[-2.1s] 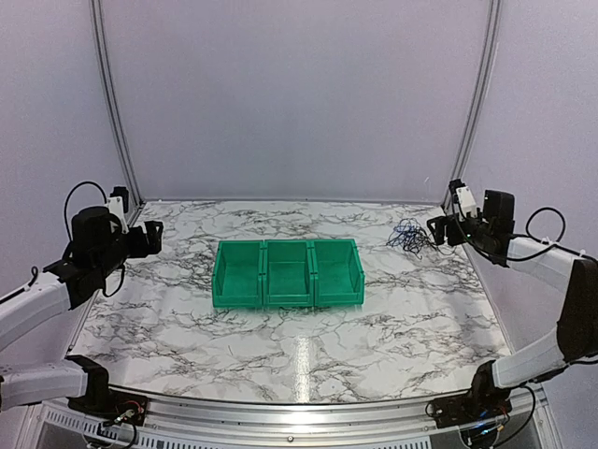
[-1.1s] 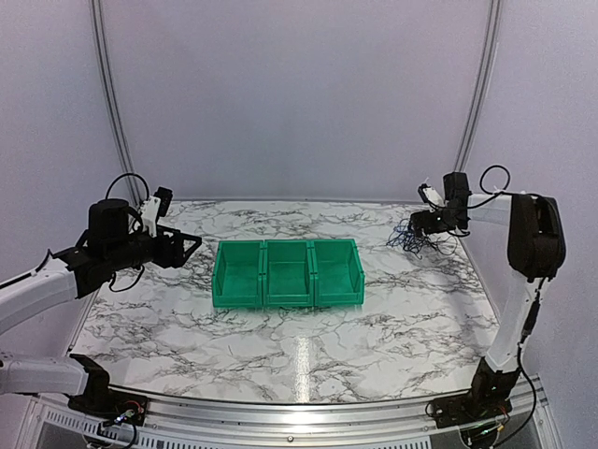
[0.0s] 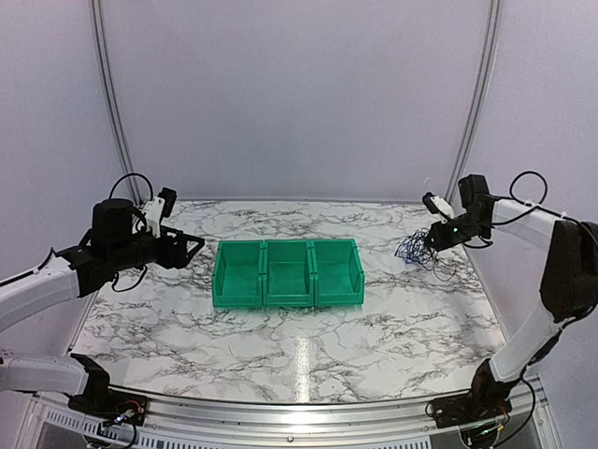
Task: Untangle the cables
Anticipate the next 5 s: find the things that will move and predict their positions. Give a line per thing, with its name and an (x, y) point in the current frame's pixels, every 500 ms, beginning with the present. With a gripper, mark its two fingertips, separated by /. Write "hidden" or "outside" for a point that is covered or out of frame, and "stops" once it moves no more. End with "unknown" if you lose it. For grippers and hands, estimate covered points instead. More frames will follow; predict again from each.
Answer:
blue cable: (411, 248) (386, 297) (364, 340) (364, 340) (364, 340) (356, 335) (342, 332) (327, 333) (298, 309) (243, 213) (263, 260)
blue cable: (412, 250) (388, 300) (366, 344) (366, 344) (366, 344) (362, 343) (350, 342) (335, 341) (304, 325) (241, 264) (267, 301)
short black cable: (426, 253) (411, 301) (397, 344) (397, 344) (397, 344) (390, 342) (377, 339) (363, 339) (351, 342) (350, 342) (349, 336)
black cable bundle: (426, 254) (406, 311) (388, 362) (388, 362) (388, 362) (383, 359) (371, 353) (357, 349) (344, 350) (341, 348) (343, 344)
robot's left gripper: (182, 235)/(203, 243) (184, 226)/(205, 233) (210, 237)/(229, 248) (277, 293)/(296, 310) (288, 298)/(311, 311) (293, 305)/(315, 318) (325, 299)/(341, 312) (316, 312)/(316, 312) (283, 296)/(283, 296) (224, 156)/(224, 156) (225, 157)/(225, 157)
robot's right gripper: (424, 243)/(425, 243) (398, 295)/(399, 294) (393, 319)/(390, 302) (391, 325)/(393, 311) (372, 329)/(374, 322) (363, 311)/(363, 311) (350, 293)/(350, 293) (359, 335)/(356, 314) (348, 355)/(347, 341) (345, 347)/(345, 339) (346, 320)/(345, 296)

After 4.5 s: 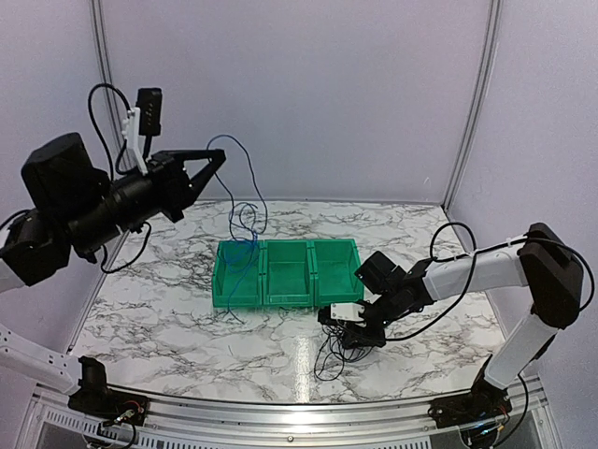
blue cable: (242, 210) (262, 258) (275, 307) (261, 314) (249, 320) (236, 306) (208, 237) (178, 191) (215, 228) (237, 253) (242, 271)
blue cable: (239, 262) (266, 299) (290, 334) (287, 335) (284, 334) (277, 326) (285, 315) (323, 334) (328, 337) stops
short black cable: (350, 342) (349, 336) (349, 330) (349, 330) (350, 330) (356, 328) (375, 331) (389, 332) (391, 321) stops
black cable bundle: (341, 348) (343, 344) (345, 340) (345, 340) (345, 340) (352, 340) (372, 343) (385, 343) (387, 338) stops
robot's left gripper: (224, 156)/(224, 156) (225, 157)/(225, 157) (252, 276)/(252, 276) (234, 300)/(234, 300) (228, 306)/(228, 306) (221, 291)/(222, 291) (137, 143)/(137, 143) (153, 149)/(154, 149) (203, 199)/(204, 199) (225, 225)/(225, 225) (234, 252)/(234, 252)
robot's right gripper: (345, 347)/(345, 339) (346, 320)/(345, 296) (333, 314)/(333, 290) (311, 332)/(312, 313) (304, 339)/(306, 320) (312, 328)/(313, 328) (345, 324)/(345, 324) (358, 332)/(360, 318) (363, 296)/(367, 276) (379, 278)/(387, 262) (379, 278)/(387, 262)

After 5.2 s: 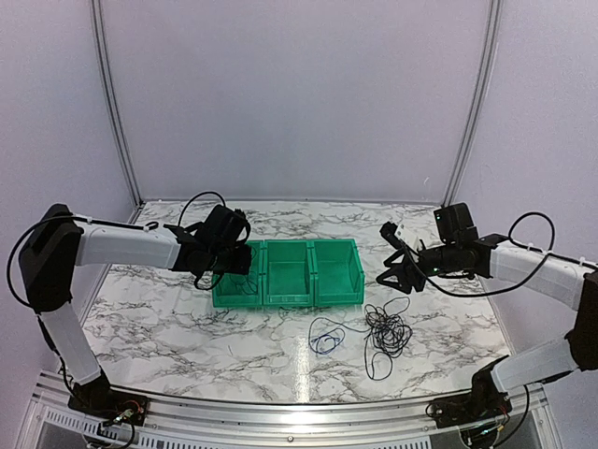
blue cable: (328, 337) (328, 337) (328, 337) (328, 337) (328, 337) (329, 339) (329, 330) (329, 323) (329, 326) (328, 321) (327, 314)
robot's left gripper: (241, 259)/(242, 259) (232, 256)/(248, 258) (216, 227)/(237, 228) (269, 284)/(288, 293) (314, 309)/(329, 314) (319, 321)/(322, 322) (316, 312)/(316, 313) (323, 293)/(323, 293) (322, 291)/(326, 294) (290, 312)/(305, 323) (293, 333)/(308, 340)
robot's right gripper: (378, 279)/(386, 264) (378, 280)/(386, 265) (379, 280)/(385, 265) (359, 305)/(361, 291) (360, 312)/(362, 296) (358, 317)/(360, 301) (353, 307)/(355, 287) (347, 312)/(346, 290) (339, 297)/(339, 297) (341, 273)/(341, 272) (343, 271)/(343, 271)

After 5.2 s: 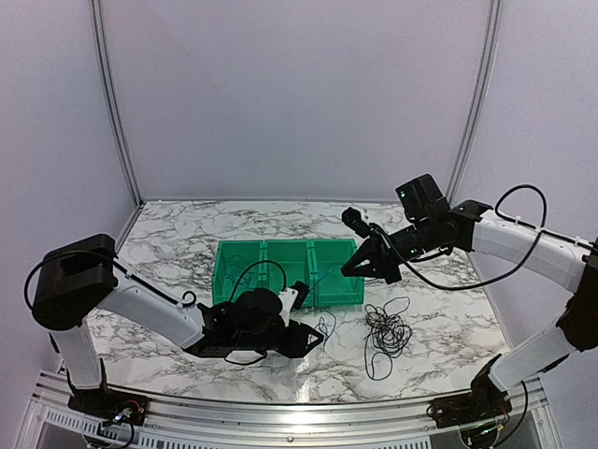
blue cable: (326, 312) (329, 316) (332, 315) (335, 292) (340, 269) (315, 263) (263, 244) (250, 255) (241, 263) (239, 265) (245, 264)
robot's left gripper: (307, 334)/(322, 339) (315, 335)/(328, 339) (327, 339)/(327, 339) (295, 343)/(295, 343) (288, 342)/(288, 342) (279, 309)/(280, 309) (235, 243)/(235, 243) (219, 255)/(220, 255) (215, 259)/(215, 259) (211, 257)/(211, 257) (234, 253)/(234, 253)
robot's right gripper: (343, 273)/(343, 272) (343, 272)/(343, 271) (347, 269)/(347, 268) (394, 197)/(394, 197) (416, 174)/(416, 174) (371, 193)/(371, 193) (275, 227)/(275, 226) (251, 257)/(251, 257) (234, 243)/(234, 242) (232, 249)/(236, 246) (283, 210)/(290, 206)

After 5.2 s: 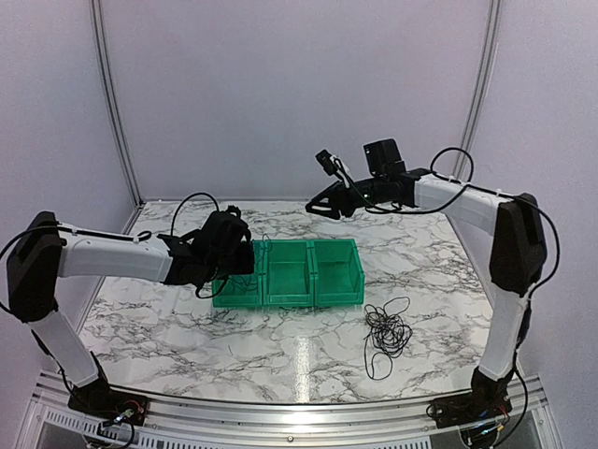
blue cable: (249, 264) (244, 271) (242, 274) (242, 274) (241, 274) (241, 274) (241, 274) (241, 274) hidden (241, 274) (241, 274)
short black cable: (391, 319) (391, 319) (391, 319) (391, 319) (391, 319) (391, 319) (391, 319) (391, 309) (391, 287) (393, 265) (402, 221)
black cable bundle: (387, 337) (387, 337) (387, 337) (387, 337) (387, 337) (387, 337) (387, 337) (387, 337) (387, 336) (387, 333) (390, 313)
robot's left gripper: (244, 254)/(245, 254) (235, 268)/(235, 268) (238, 273)/(244, 273) (218, 253)/(236, 252) (215, 219)/(252, 225) (217, 233)/(255, 238) (213, 237)/(251, 243) (232, 238)/(264, 243) (306, 257)/(335, 271) (379, 287)/(396, 301) (396, 303)/(408, 313)
robot's right gripper: (308, 208)/(314, 203) (358, 232)/(364, 219) (361, 241)/(368, 228) (362, 240)/(369, 226) (379, 275)/(383, 260) (392, 312)/(393, 296) (403, 297)/(411, 288) (401, 300)/(401, 300) (398, 261)/(398, 261) (397, 230)/(397, 230) (409, 170)/(409, 170)

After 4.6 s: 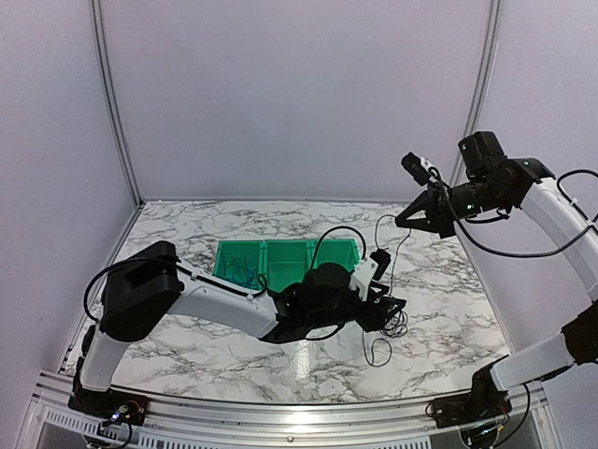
short black cable: (393, 259) (402, 224) (402, 234) (402, 244) (396, 256) (387, 262) (375, 267) (342, 263) (303, 238) (287, 258) (286, 271)
black cable bundle: (386, 327) (389, 313) stops
robot's left gripper: (387, 291)/(404, 305) (397, 307)/(407, 316) (381, 332)/(389, 340) (373, 322)/(388, 340) (339, 255)/(371, 274) (346, 232)/(372, 242) (364, 244)/(372, 246) (337, 227)/(337, 227) (286, 199)/(286, 199) (285, 247)/(285, 247) (288, 264)/(289, 264)
robot's right gripper: (397, 223)/(397, 223) (418, 148)/(418, 148) (459, 87)/(459, 87) (424, 153)/(424, 153) (399, 226)/(399, 226) (391, 232)/(391, 232) (386, 239)/(386, 239) (386, 263)/(387, 249) (385, 282)/(388, 270) stops

